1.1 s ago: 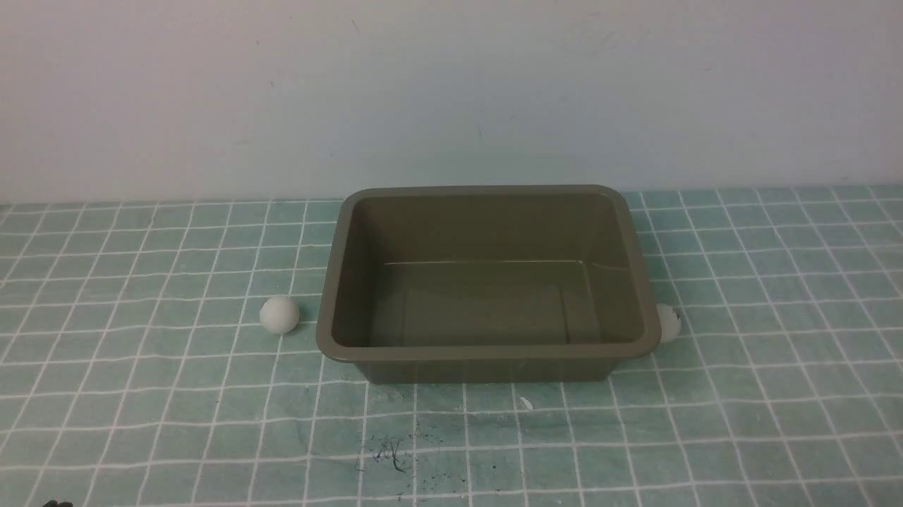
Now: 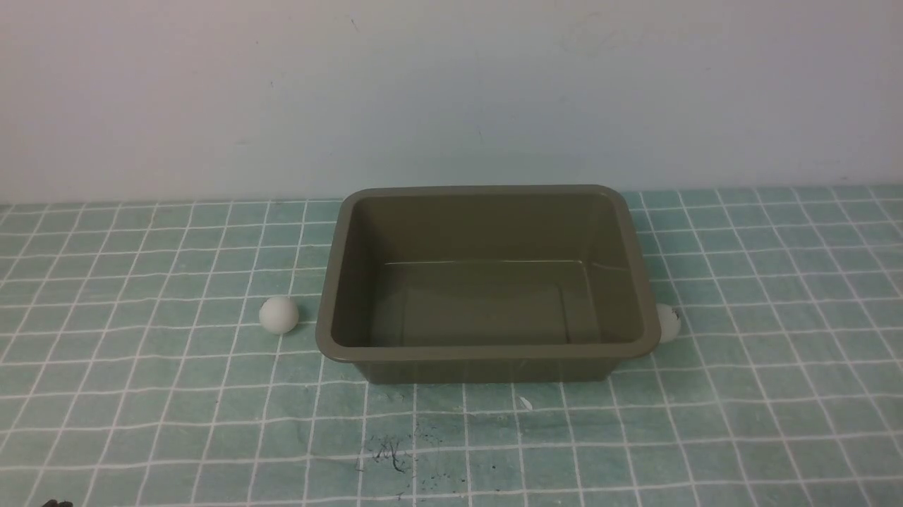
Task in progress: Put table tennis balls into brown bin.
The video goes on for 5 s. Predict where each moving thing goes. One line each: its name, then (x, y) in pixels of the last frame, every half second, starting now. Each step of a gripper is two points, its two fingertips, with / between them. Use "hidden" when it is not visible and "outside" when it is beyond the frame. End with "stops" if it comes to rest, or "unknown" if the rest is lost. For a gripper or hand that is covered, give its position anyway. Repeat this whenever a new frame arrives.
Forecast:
white table tennis ball: (279, 314) (279, 314) (279, 314) (279, 314) (278, 312) (271, 293) (383, 256) (395, 318) stops
white table tennis ball with logo: (662, 324) (662, 324) (662, 324) (662, 324) (662, 324) (662, 324) (662, 324) (662, 324) (616, 282) (568, 237) (489, 290)
robot's left gripper: outside outside (146, 375)/(146, 375) (220, 310)/(220, 310) (253, 275)/(291, 277) (268, 307)/(299, 309) (382, 242)/(413, 251) (329, 202)/(378, 210) (104, 54)/(104, 54) (49, 156)/(49, 156) (72, 202)/(72, 202)
robot's right gripper: outside outside outside outside outside (899, 324)/(899, 324) (789, 287)/(795, 287) (662, 307)/(705, 306) (667, 313)/(700, 310) (553, 211)/(589, 201) (727, 25)/(752, 21)

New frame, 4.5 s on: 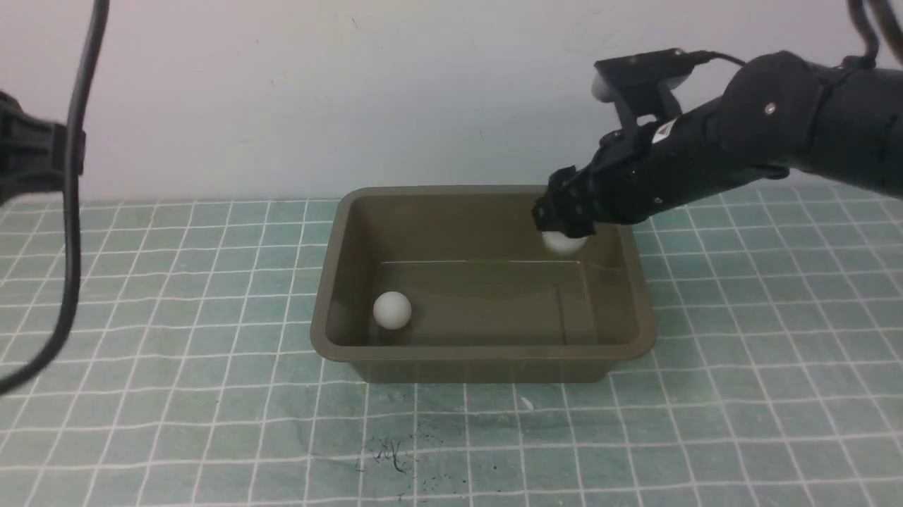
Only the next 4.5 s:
white table tennis ball with logo: (564, 234) (483, 294) (430, 331) (418, 334) (452, 322) (490, 311) (516, 308) (526, 307) stops
robot's left gripper: (53, 166)/(53, 166) (75, 202)/(75, 202) (136, 194)/(136, 194) (27, 277)/(27, 277) (9, 482)/(9, 482) outside outside stops
robot's right gripper: (546, 213)/(585, 202) outside outside outside outside outside outside outside outside outside

